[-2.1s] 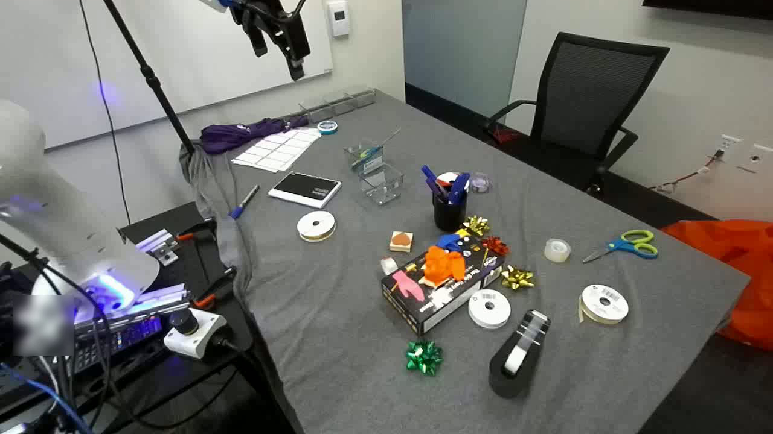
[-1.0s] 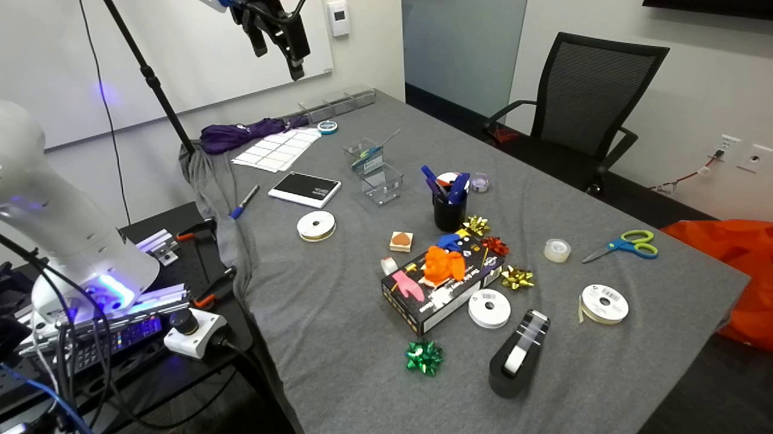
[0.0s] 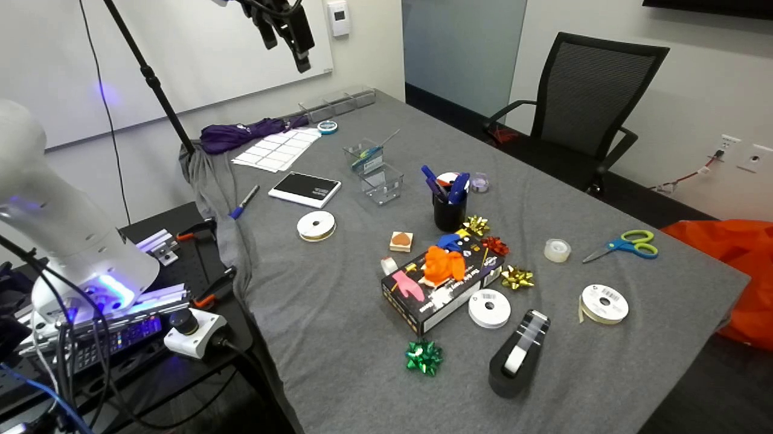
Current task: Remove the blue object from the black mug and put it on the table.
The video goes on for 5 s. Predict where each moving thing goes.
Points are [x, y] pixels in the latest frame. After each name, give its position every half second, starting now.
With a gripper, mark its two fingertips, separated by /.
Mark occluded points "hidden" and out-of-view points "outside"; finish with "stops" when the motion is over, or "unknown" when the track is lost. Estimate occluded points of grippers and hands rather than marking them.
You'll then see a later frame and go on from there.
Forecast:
gripper: [305, 68]/[274, 48] [349, 57]/[334, 35] [399, 72]/[395, 48] [416, 106]/[418, 83] [405, 118]/[410, 98] [415, 109]/[419, 91] [416, 113]/[421, 95] [434, 136]/[439, 118] [449, 159]/[453, 142] [459, 174]/[464, 157] [463, 187]/[467, 171]

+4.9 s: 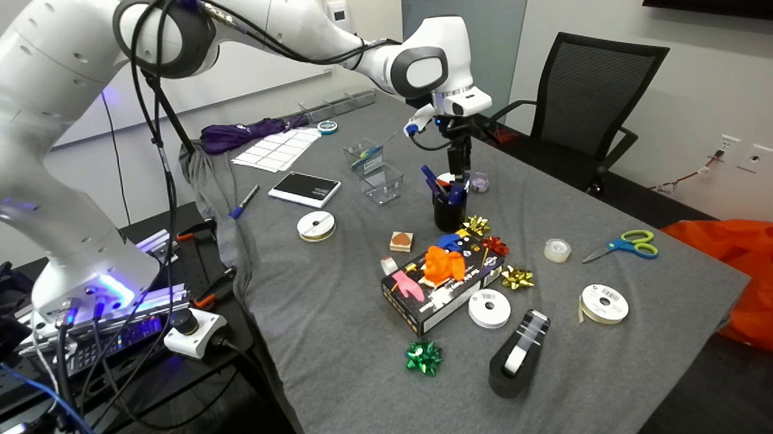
gripper: [463, 186]/[467, 170] [466, 191]/[469, 182] [471, 188]/[471, 185] [472, 183]/[472, 181] [466, 165]/[466, 163] [467, 158]/[467, 157] [466, 164]/[464, 156] [463, 172]/[461, 157] [467, 182]/[465, 166] [472, 192]/[469, 178] [471, 197]/[469, 185]

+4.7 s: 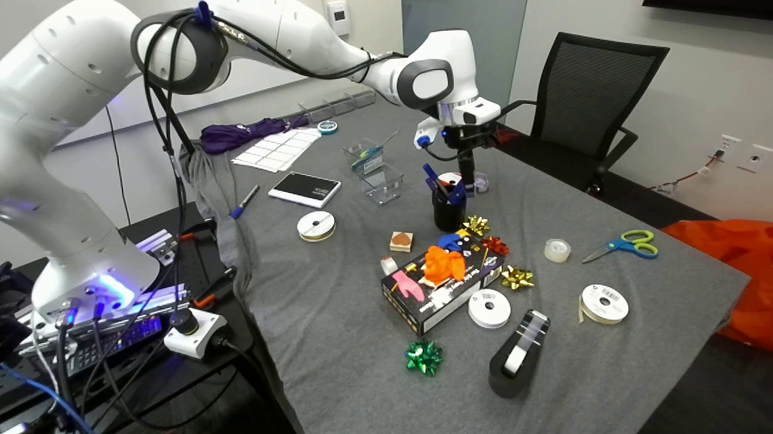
blue utility knife: [454, 198] [454, 198] [455, 195] [454, 177] [447, 139] [428, 140] [411, 171] [392, 195] [375, 213] [374, 236] [372, 239]
gripper: [472, 195]/[469, 180] [471, 196]/[469, 187] [473, 191]/[472, 188] [478, 174]/[477, 172] [469, 126]/[468, 124] [450, 133]/[449, 130] [439, 171]/[437, 168] [412, 188]/[410, 185] [392, 203]/[390, 200] [392, 222]/[387, 215] [395, 218]/[385, 203]

